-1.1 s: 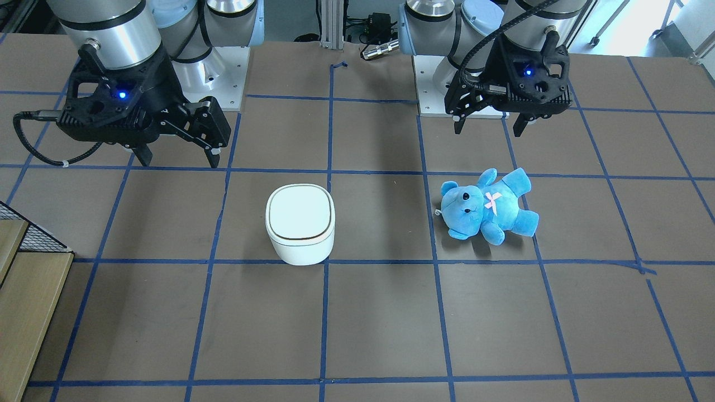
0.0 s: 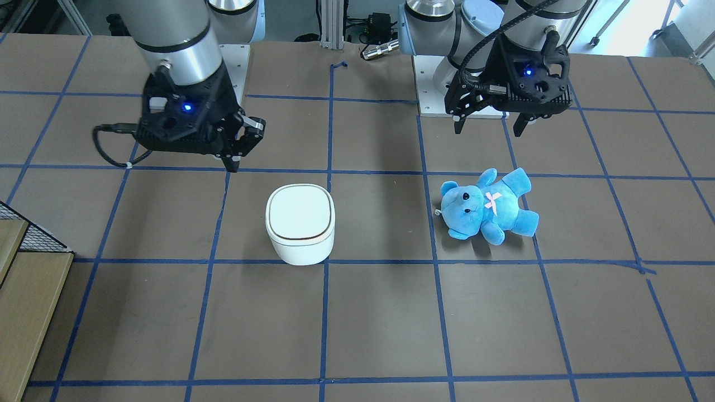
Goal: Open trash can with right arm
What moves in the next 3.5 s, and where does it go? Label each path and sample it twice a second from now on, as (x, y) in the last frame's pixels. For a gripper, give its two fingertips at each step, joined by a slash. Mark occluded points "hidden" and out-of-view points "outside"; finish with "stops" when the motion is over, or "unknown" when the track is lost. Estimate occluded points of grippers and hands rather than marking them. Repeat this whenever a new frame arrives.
robot's right gripper: (231, 167)/(231, 167) (273, 190)/(272, 190) (277, 201)/(277, 201) (278, 204)/(278, 204) (278, 204)/(278, 204) (279, 204)/(278, 204) (270, 194)/(268, 194) (227, 170)/(183, 166)

